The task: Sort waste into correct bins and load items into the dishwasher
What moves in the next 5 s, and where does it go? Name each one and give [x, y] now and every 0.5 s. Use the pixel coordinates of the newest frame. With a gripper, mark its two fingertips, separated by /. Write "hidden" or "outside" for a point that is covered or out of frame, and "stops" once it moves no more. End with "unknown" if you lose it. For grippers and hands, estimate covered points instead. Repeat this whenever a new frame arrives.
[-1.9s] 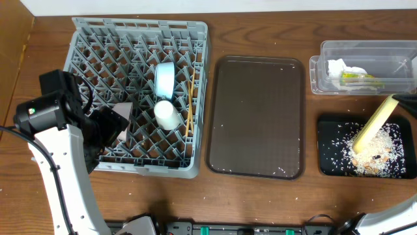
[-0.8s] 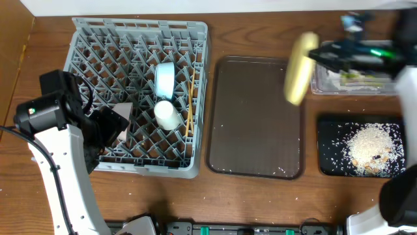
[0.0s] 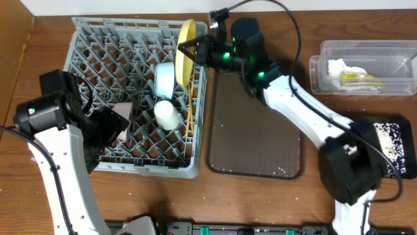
yellow plate: [186, 54] [188, 61] stops
pale pink bowl: [121, 121] [121, 121] [121, 121] [121, 121] [121, 121] [121, 121] [121, 121] [121, 121] [122, 121] [130, 122] [131, 123]
left gripper: [121, 121]/[113, 133] [121, 121]/[113, 133] [121, 121]/[113, 133] [121, 121]/[113, 133] [121, 121]/[113, 133] [121, 121]/[113, 133] [117, 116]/[105, 131] [105, 106]/[90, 123] [107, 103]/[93, 121] [114, 106]/[105, 120] [118, 111]/[113, 120]
right gripper: [179, 46]/[184, 51] [180, 50]/[188, 55] [231, 65]/[235, 80] [300, 77]/[297, 101] [353, 70]/[345, 89] [402, 81]/[396, 88] stops

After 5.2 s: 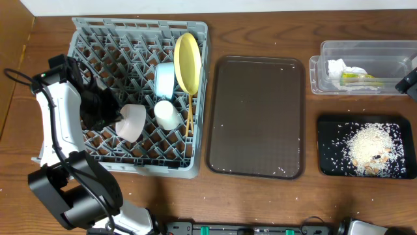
left gripper: [120, 112]/[116, 119] [132, 114]/[128, 121] [133, 115]/[128, 123] [132, 116]/[125, 125] [134, 113]/[126, 124] [133, 100]/[122, 113] [148, 81]/[138, 95] [161, 78]/[152, 91] [156, 93]/[147, 107] [134, 145]/[156, 149] [135, 154]/[163, 155]

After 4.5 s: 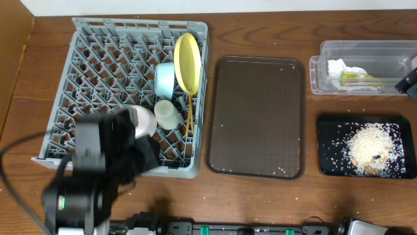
left gripper: [134, 145]/[156, 149] [135, 154]/[163, 155] [137, 163]/[170, 162] [140, 159]/[176, 160] [144, 136]/[178, 145] [138, 132]/[172, 136] [131, 134]/[165, 133] stops

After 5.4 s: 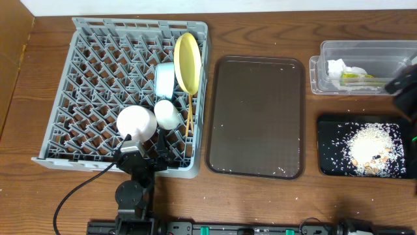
right gripper: [405, 72]/[386, 88] [395, 116]/[355, 102] [382, 129]/[348, 119] [376, 134]/[339, 129] [375, 134]/[334, 132] stops

